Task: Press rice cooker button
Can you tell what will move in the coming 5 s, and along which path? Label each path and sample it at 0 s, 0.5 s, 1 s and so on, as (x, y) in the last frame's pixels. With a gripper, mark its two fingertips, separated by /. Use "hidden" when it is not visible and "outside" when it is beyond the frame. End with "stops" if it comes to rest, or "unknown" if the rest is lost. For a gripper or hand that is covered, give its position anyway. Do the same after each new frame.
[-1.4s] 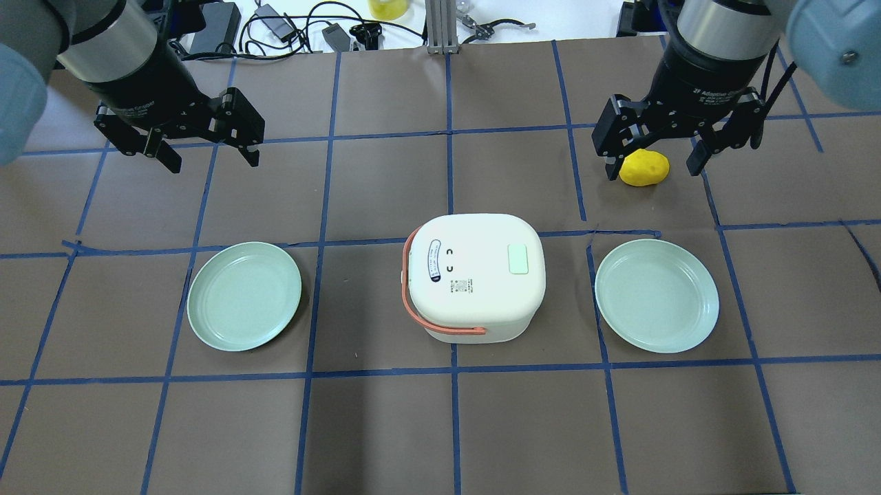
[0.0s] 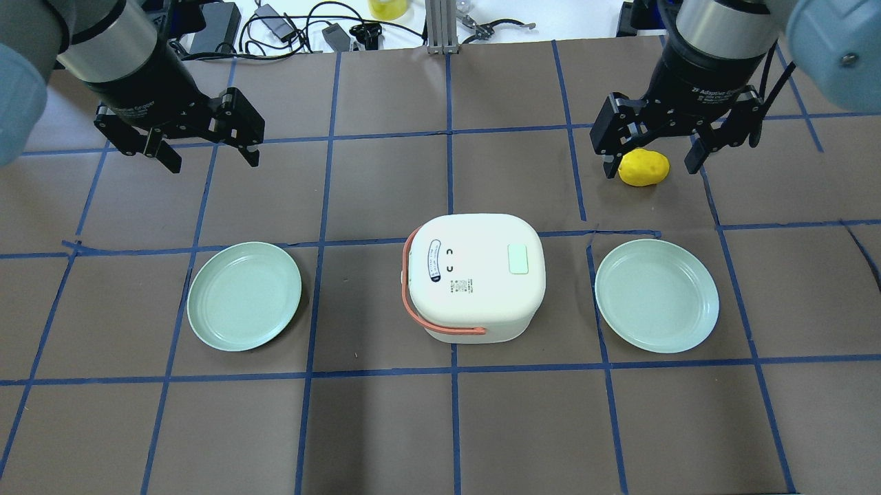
robot's right gripper: (612, 171)/(688, 167) (615, 172)/(691, 169) (615, 175)/(691, 171) (615, 175)/(691, 171) (615, 175)/(691, 171) (613, 175)/(687, 172) (611, 185)/(642, 185) (571, 202)/(571, 202) (538, 228)/(538, 228) (526, 246)/(527, 246) (520, 257)/(520, 257)

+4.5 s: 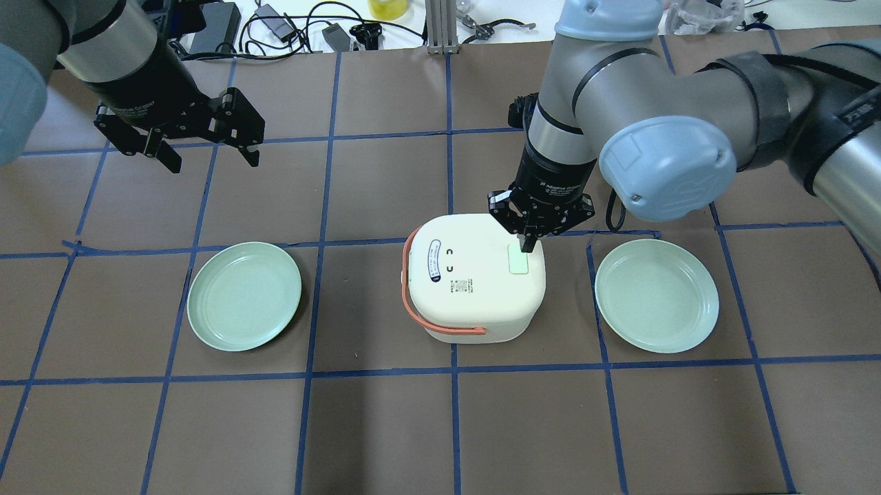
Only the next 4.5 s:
robot's right gripper: (527, 246)/(527, 246) (520, 256)/(520, 256) (520, 263)/(520, 263) (521, 265)/(521, 265) (521, 270)/(521, 270) (519, 236)/(520, 236) (527, 174)/(551, 179) (545, 155)/(616, 158) (593, 155)/(667, 152) (617, 153)/(691, 149)

